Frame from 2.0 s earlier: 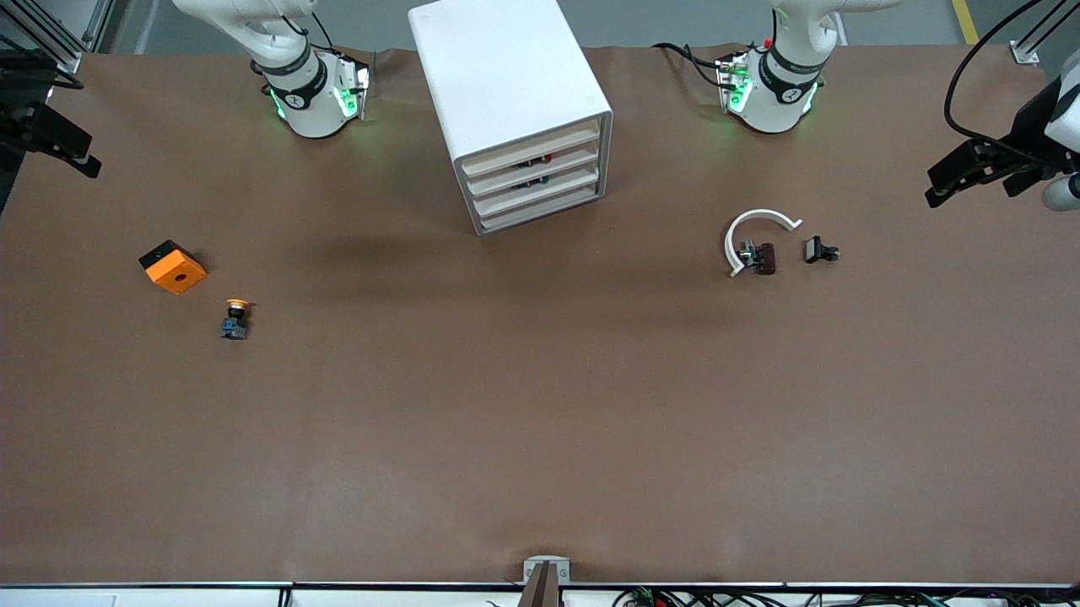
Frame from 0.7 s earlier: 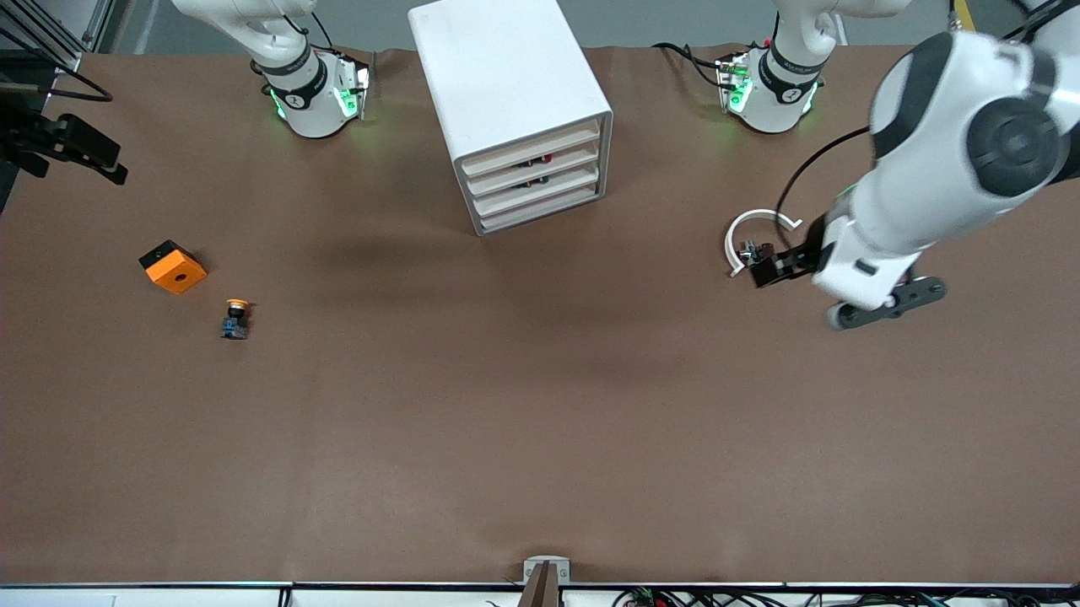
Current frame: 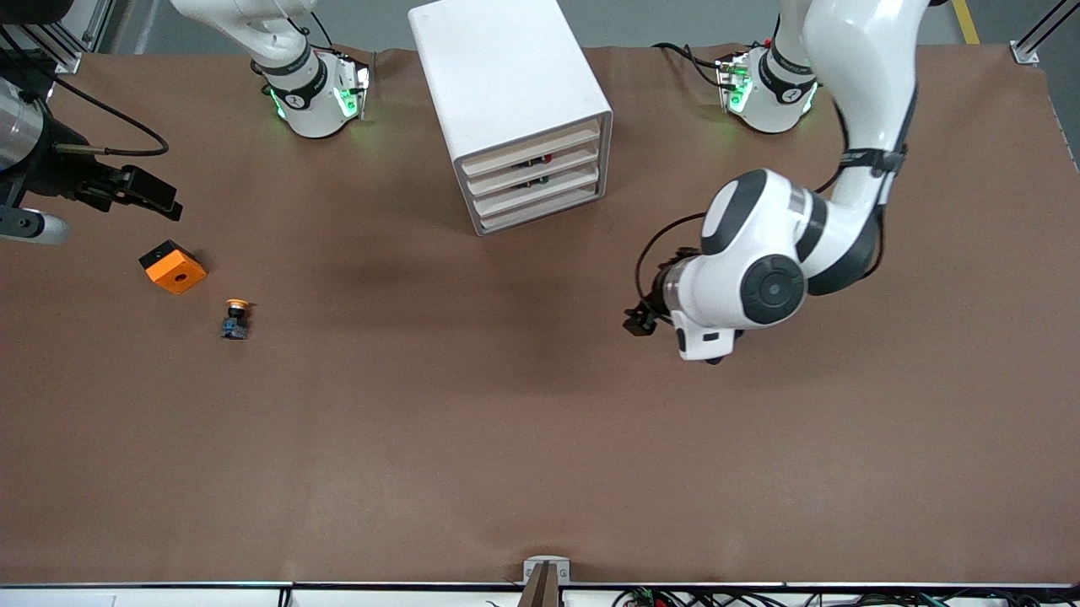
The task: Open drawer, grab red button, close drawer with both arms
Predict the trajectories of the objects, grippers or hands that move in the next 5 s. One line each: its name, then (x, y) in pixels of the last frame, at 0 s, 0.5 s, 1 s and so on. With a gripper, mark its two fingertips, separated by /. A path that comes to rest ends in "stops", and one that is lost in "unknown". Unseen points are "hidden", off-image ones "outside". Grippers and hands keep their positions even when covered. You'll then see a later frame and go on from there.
robot's left gripper: (629, 313)/(659, 271) (573, 303)/(583, 257) (555, 274)/(549, 231) (545, 229)/(541, 193) (536, 203)/(535, 176) (534, 203)/(533, 177) (532, 198)/(532, 174) (529, 191)/(528, 168) (526, 181)/(526, 166) (526, 174)/(526, 168) (536, 194)/(535, 188)
robot's right gripper: (113, 205)/(178, 214) (115, 208)/(179, 216) (116, 209)/(180, 217) (118, 210)/(181, 218) (118, 210)/(182, 218) (118, 210)/(182, 218) (118, 210)/(181, 218) (118, 210)/(181, 218) (118, 210)/(181, 218) (121, 212)/(185, 221) (184, 220)/(244, 237)

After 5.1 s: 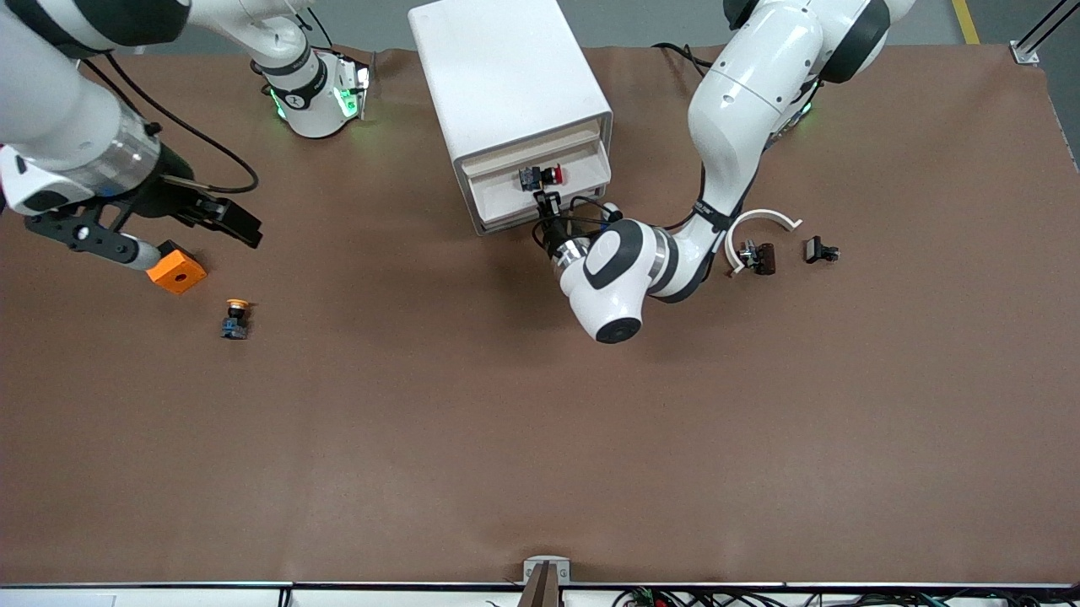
red push button: (540, 175) (542, 193) (544, 196) (545, 197) (545, 197) (545, 197) hidden hidden hidden hidden hidden
white drawer: (533, 164) (538, 181) stops
robot's left gripper: (537, 199)/(536, 193) (535, 223)/(534, 216) (540, 251)/(535, 223) (585, 291)/(581, 243) (657, 305)/(675, 250) (768, 299)/(814, 255) (864, 263)/(928, 232) (891, 215)/(957, 196) (888, 209)/(957, 195) (894, 209)/(965, 196) (855, 226)/(921, 217)
robot's right gripper: (197, 221)/(255, 241) (296, 225)/(342, 258) (396, 202)/(432, 244) (457, 194)/(483, 240) (507, 188)/(528, 234) (525, 183)/(543, 229) (537, 173)/(555, 217) (538, 169)/(556, 212) (540, 178)/(554, 211) (542, 185)/(552, 205) (538, 180)/(548, 199)

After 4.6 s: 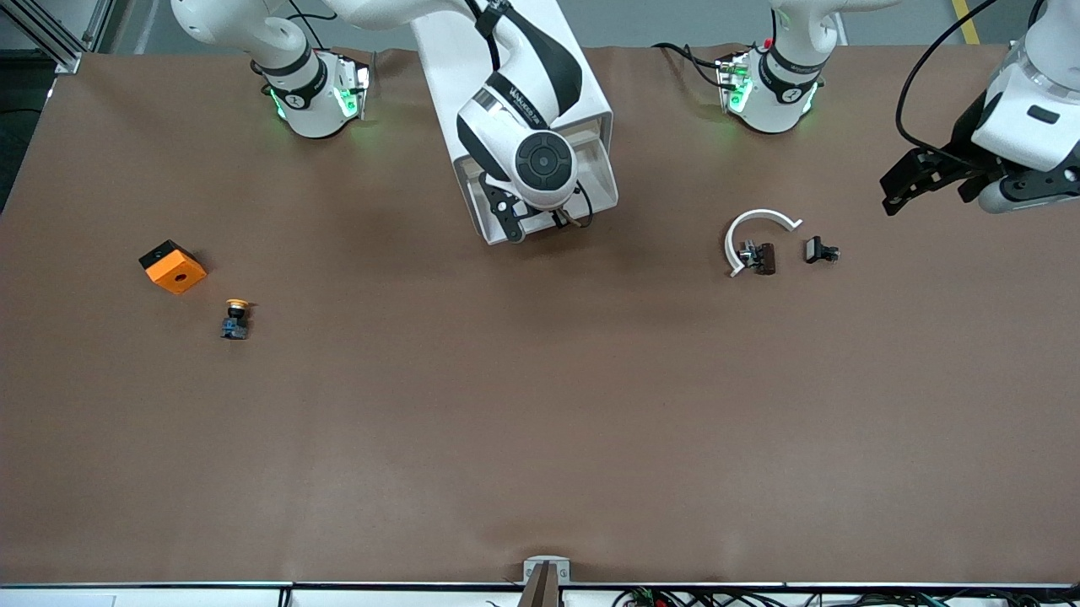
red push button: hidden hidden hidden (390, 225) (309, 234) (275, 260) (258, 288) (251, 310) (248, 330) (262, 330) (267, 329)
white drawer: (540, 185) (540, 185) (540, 185) (540, 185) (540, 185) (540, 185) (539, 184) (534, 172) (528, 154) stops
robot's left gripper: (888, 211)/(957, 198) (847, 234)/(913, 226) (747, 290)/(805, 283) (628, 309)/(679, 303) (572, 287)/(618, 280) (551, 267)/(597, 258) (539, 242)/(583, 231) (527, 220)/(571, 211) (513, 197)/(557, 188) (511, 192)/(553, 181) (533, 230)/(576, 213)
robot's right gripper: (542, 185)/(552, 205) (531, 180)/(541, 200) (486, 203)/(498, 225) (379, 210)/(403, 222) (285, 224)/(312, 225) (267, 252)/(293, 250) (247, 274)/(272, 272) (233, 314)/(256, 310) (237, 329)/(258, 325) (248, 331)/(268, 327) (251, 328)/(273, 324)

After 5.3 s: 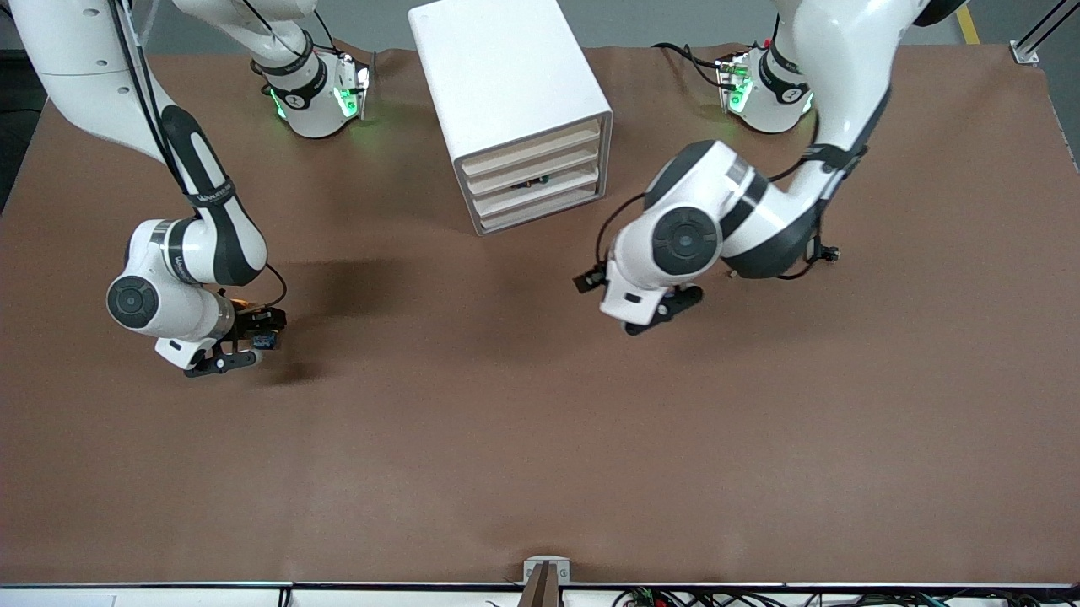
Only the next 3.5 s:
robot's left gripper: (593, 282)/(638, 258) (713, 335)/(765, 310) (842, 360)/(902, 342) (898, 320)/(968, 307) (923, 240)/(997, 229) (934, 194)/(1012, 184) (922, 179)/(997, 172) (917, 184)/(990, 177)
robot's right gripper: (240, 332)/(277, 324) (230, 333)/(275, 328) (201, 317)/(253, 315) (142, 276)/(203, 276) (61, 225)/(131, 229) (47, 187)/(120, 191) (55, 176)/(126, 179) (53, 175)/(122, 178)

